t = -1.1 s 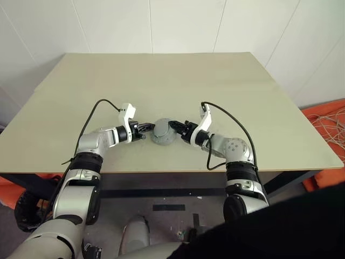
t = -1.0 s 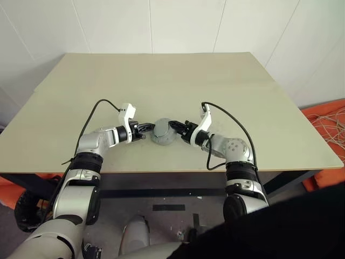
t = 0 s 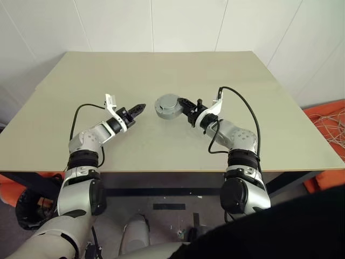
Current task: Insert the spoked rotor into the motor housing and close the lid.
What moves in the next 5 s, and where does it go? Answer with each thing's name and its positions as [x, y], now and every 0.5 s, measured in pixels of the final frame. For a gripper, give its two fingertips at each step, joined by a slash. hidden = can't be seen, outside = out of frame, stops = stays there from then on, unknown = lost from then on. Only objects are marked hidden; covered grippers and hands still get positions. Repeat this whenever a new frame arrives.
gray round motor housing: [169, 107] [169, 106] [169, 106] [169, 104] [170, 102] [170, 100] [170, 98] [169, 97] [148, 102] [126, 113] [121, 114]
left gripper: [146, 104]/[144, 108] [149, 102]/[148, 110] [150, 99]/[150, 112] [160, 96]/[161, 112] [168, 94]/[168, 111] [168, 95]/[167, 108] [168, 95]/[166, 106] [167, 94]/[165, 104] [148, 99]/[146, 107] [129, 110]/[128, 115] [124, 110]/[123, 116]
right gripper: [178, 99]/[177, 106] [177, 97]/[177, 105] [177, 98]/[177, 106] [178, 96]/[178, 104] [178, 94]/[179, 102] [179, 92]/[179, 100] [181, 89]/[181, 97] [190, 85]/[190, 90] [195, 85]/[195, 90] [198, 87]/[199, 92] [199, 88]/[200, 93]

